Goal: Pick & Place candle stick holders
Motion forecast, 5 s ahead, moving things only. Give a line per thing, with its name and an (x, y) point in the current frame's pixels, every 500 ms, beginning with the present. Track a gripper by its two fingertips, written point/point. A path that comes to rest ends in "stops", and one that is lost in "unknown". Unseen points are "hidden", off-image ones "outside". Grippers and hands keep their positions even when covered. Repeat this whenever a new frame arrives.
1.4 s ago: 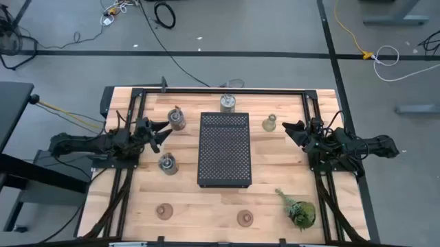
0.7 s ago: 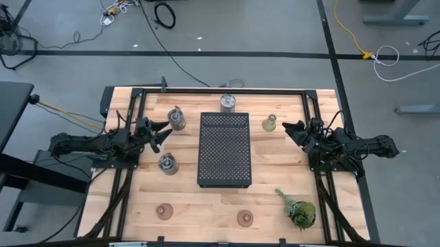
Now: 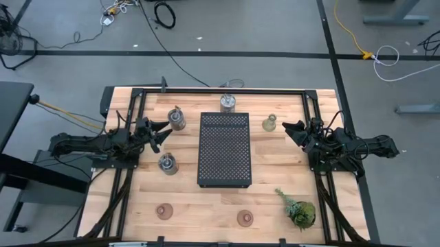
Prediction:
green glass candlestick holder: (269, 123) (269, 123) (269, 123) (269, 123) (269, 123) (269, 123) (269, 123) (269, 123) (268, 123) (265, 119) (263, 111)
robot's right gripper: (284, 129)/(282, 124) (284, 129)/(282, 124) (288, 118)/(287, 115) (294, 109)/(295, 107) (287, 113)/(292, 113) (274, 129)/(281, 127) (272, 124)/(280, 122) (269, 121)/(277, 119) (264, 121)/(271, 119) (261, 119)/(264, 118) (259, 108)/(262, 106)

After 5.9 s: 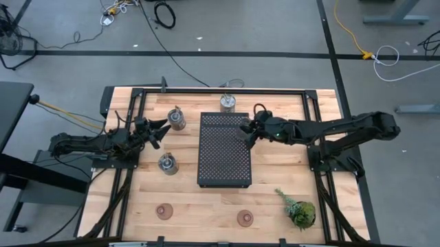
robot's left gripper: (168, 121)/(171, 126) (168, 121)/(171, 126) (168, 121)/(171, 126) (168, 121)/(171, 126) (168, 121)/(171, 126) (168, 121)/(171, 126) (168, 121)/(171, 126) (171, 125)/(170, 126) (176, 150)/(176, 155) (163, 190)/(169, 197) (157, 211)/(166, 218)
robot's right gripper: (240, 125)/(242, 122) (233, 122)/(236, 118) (232, 123)/(235, 119) (232, 125)/(236, 120) (231, 126)/(237, 118) (236, 123)/(244, 112) (256, 141)/(263, 131) (261, 147)/(268, 138) (263, 148)/(270, 138) (276, 143)/(283, 132) (274, 142)/(280, 130)

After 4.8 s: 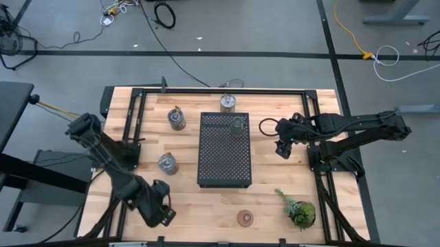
robot's left gripper: (158, 210)/(166, 217) (155, 211)/(164, 218) (159, 204)/(168, 210) (160, 203)/(169, 210) (162, 205)/(169, 211) (160, 210)/(167, 216) (158, 200)/(166, 206) (184, 167)/(191, 173) (210, 144)/(216, 150) (223, 142)/(229, 147) (225, 134)/(232, 138)

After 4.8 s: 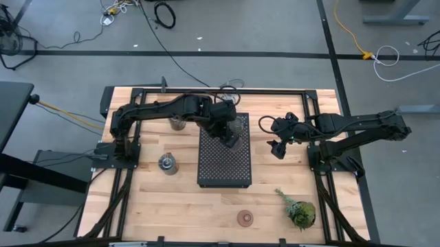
pink glass candlestick holder: (234, 143) (237, 142) (239, 147) (238, 145) (236, 134) (236, 140) (236, 146) (236, 146) (233, 144) (234, 144) (236, 145)
robot's left gripper: (224, 137)/(230, 141) (225, 136)/(231, 141) (228, 140)/(235, 145) (228, 138)/(234, 142) (226, 127)/(232, 132) (227, 133)/(233, 137) (228, 135)/(235, 140) (229, 136)/(236, 140) (229, 134)/(236, 140) (236, 134)/(243, 140) (236, 132)/(243, 138)

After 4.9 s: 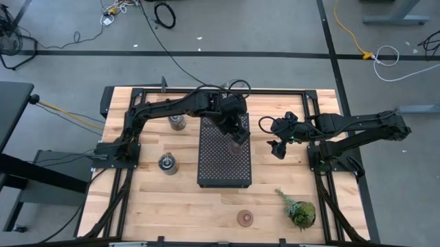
robot's left gripper: (236, 133)/(243, 139) (236, 130)/(244, 136) (220, 119)/(227, 127) (203, 126)/(209, 137) (198, 130)/(203, 143) (176, 141)/(182, 153) stops
robot's right gripper: (267, 142)/(272, 129) (266, 142)/(271, 130) (263, 165)/(265, 153) (255, 195)/(255, 182) (252, 211)/(253, 198) (247, 220)/(250, 207) (243, 223)/(247, 211) (242, 224)/(245, 213) (243, 221)/(245, 215) (245, 219)/(247, 213) (245, 213)/(247, 207)

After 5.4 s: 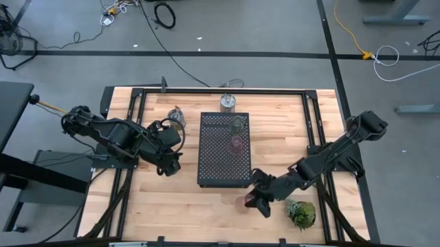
pink glass candlestick holder: (245, 204) (242, 190) (237, 172) (239, 169) stops
robot's right gripper: (244, 205)/(245, 199) (244, 191)/(244, 185) (239, 169)/(240, 164) (239, 164)/(242, 158) (238, 167)/(241, 161) (238, 166)/(241, 160) (236, 166)/(239, 160) (235, 167)/(238, 160) (234, 168)/(238, 160) (233, 165)/(237, 157) (233, 162)/(237, 154)

